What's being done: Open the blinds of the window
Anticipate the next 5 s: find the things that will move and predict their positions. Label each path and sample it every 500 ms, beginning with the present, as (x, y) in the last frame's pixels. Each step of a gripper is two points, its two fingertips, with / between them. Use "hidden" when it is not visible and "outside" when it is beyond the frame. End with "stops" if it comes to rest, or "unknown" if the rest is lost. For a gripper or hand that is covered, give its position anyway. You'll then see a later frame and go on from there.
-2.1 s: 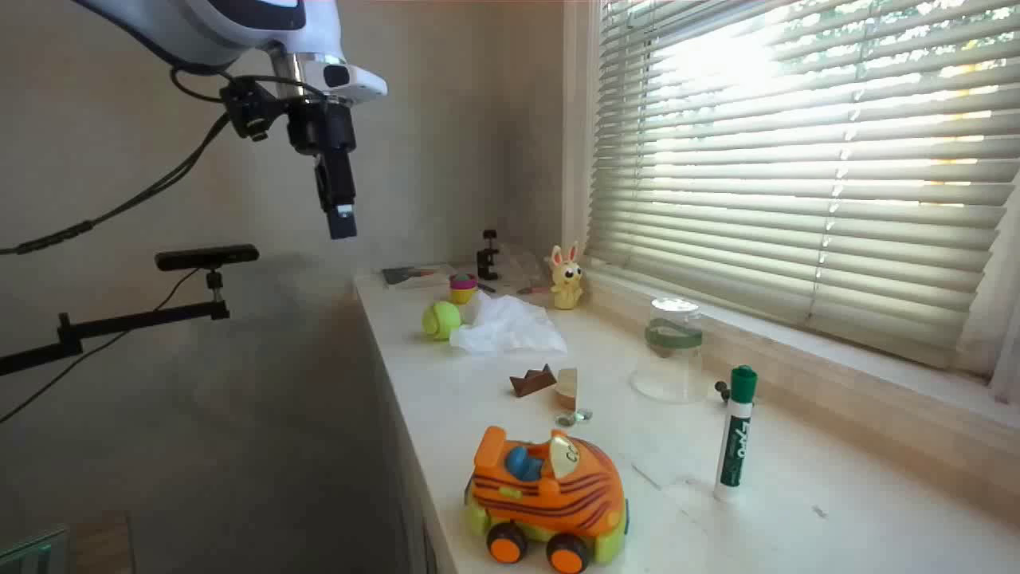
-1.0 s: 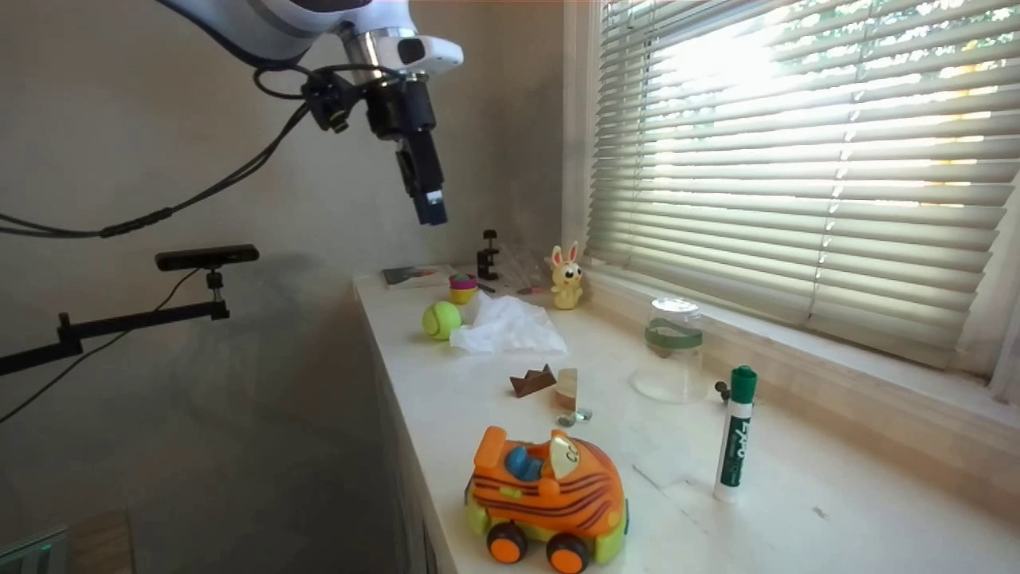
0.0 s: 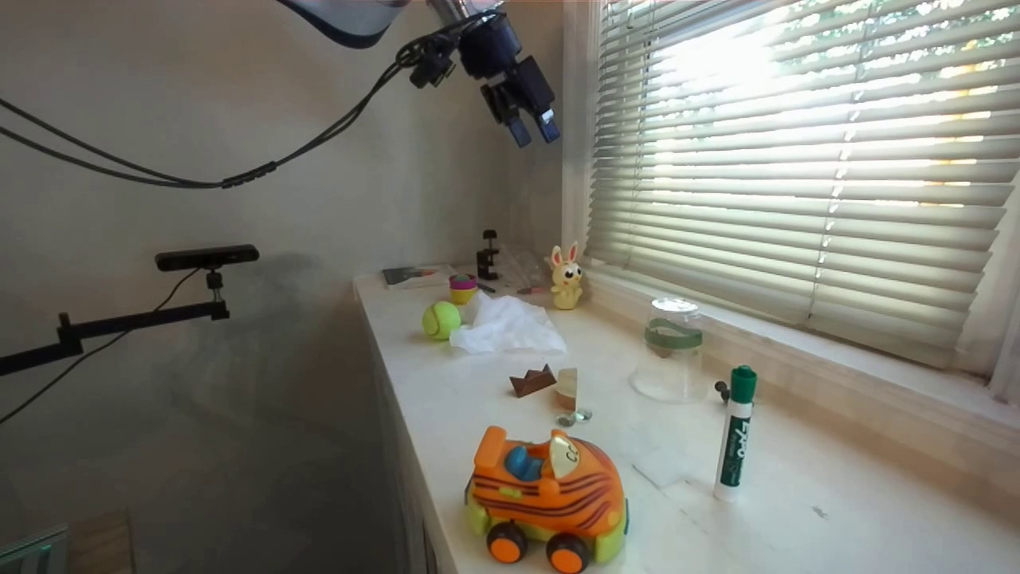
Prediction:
gripper: (552, 138)/(526, 143) (587, 111)/(556, 116) (616, 72)/(578, 84) (627, 29)/(585, 48) (637, 13)/(594, 37) (637, 4)/(594, 29) outside/(599, 20) outside/(595, 20) outside/(593, 13) outside/(595, 8) outside/(598, 15)

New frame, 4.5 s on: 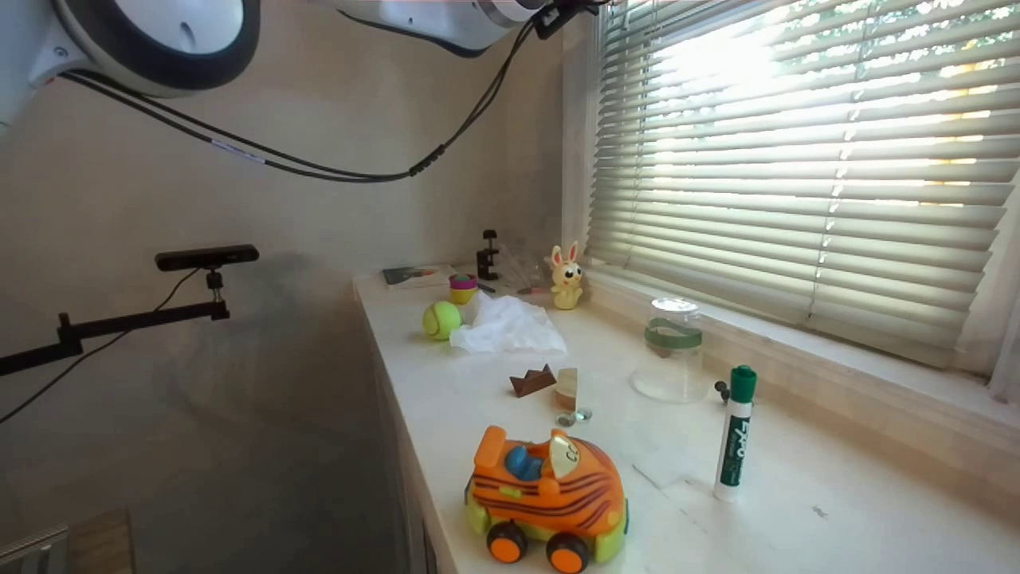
thin blind pull cord: (628, 10) (628, 10) (628, 10) (628, 10) (628, 10) (628, 10) (603, 10) (615, 10) (628, 10) stops
gripper: outside/(595, 8) outside/(597, 15) outside/(607, 4) outside outside outside outside outside (596, 5)/(554, 35) outside/(564, 20) outside

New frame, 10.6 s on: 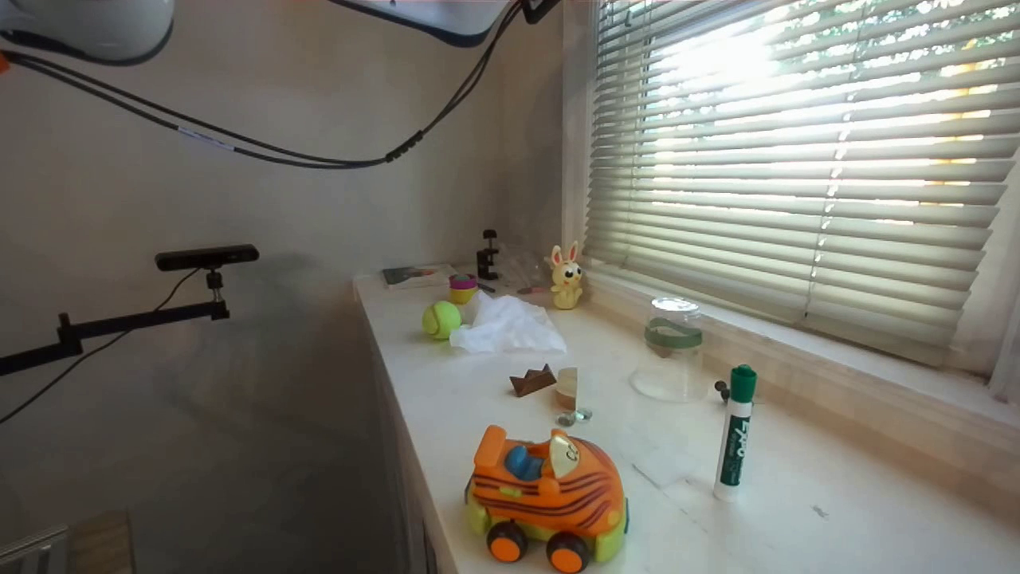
gripper: outside outside outside outside outside outside outside outside outside outside outside/(616, 6)

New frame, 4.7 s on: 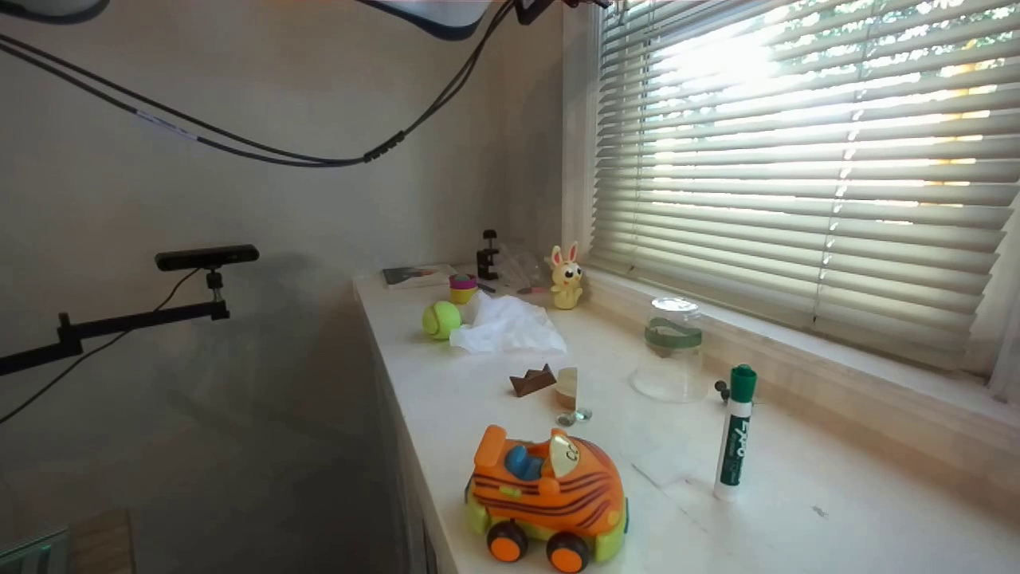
gripper: outside/(605, 0) outside/(622, 6) outside/(617, 12) outside/(589, 21) outside/(594, 21) outside/(594, 21) outside/(594, 21) outside/(614, 13) outside/(619, 3) outside/(610, 5) outside

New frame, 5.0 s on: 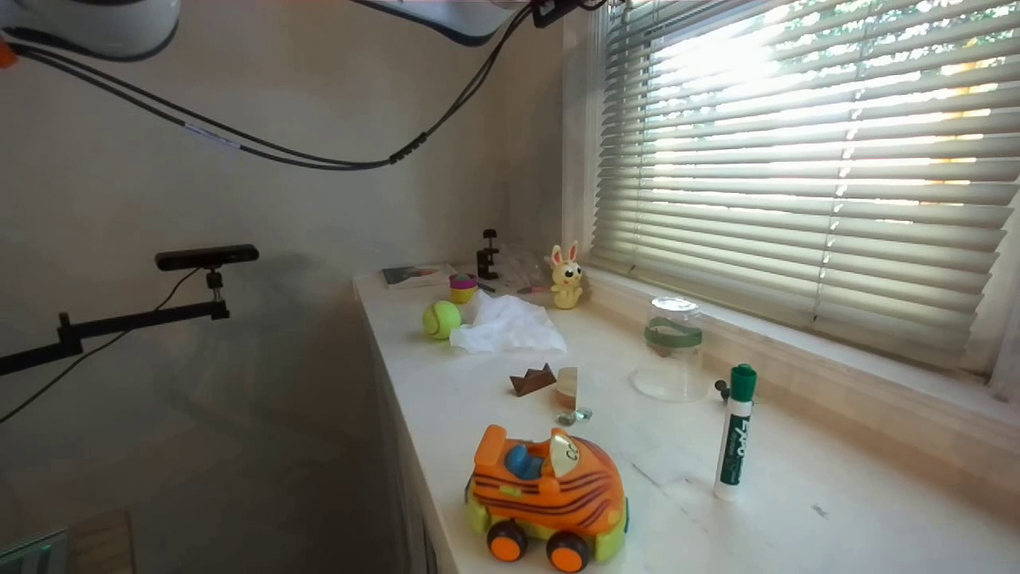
white window blinds: (813, 159) (813, 159) (813, 159) (813, 159) (813, 153) (814, 148) (815, 137) (816, 113) (810, 86) (801, 61) (780, 41)
thin blind pull cord: (628, 10) (632, 10) (641, 9) (644, 7) (644, 11) (645, 16) (651, 24) (670, 43) (675, 65) (651, 86) (622, 104)
gripper: outside outside outside outside outside (647, 5)/(643, 8) (652, 27)/(649, 29) (678, 58)/(674, 61) (687, 97)/(683, 100) (660, 144)/(656, 146) (625, 175)/(621, 177)

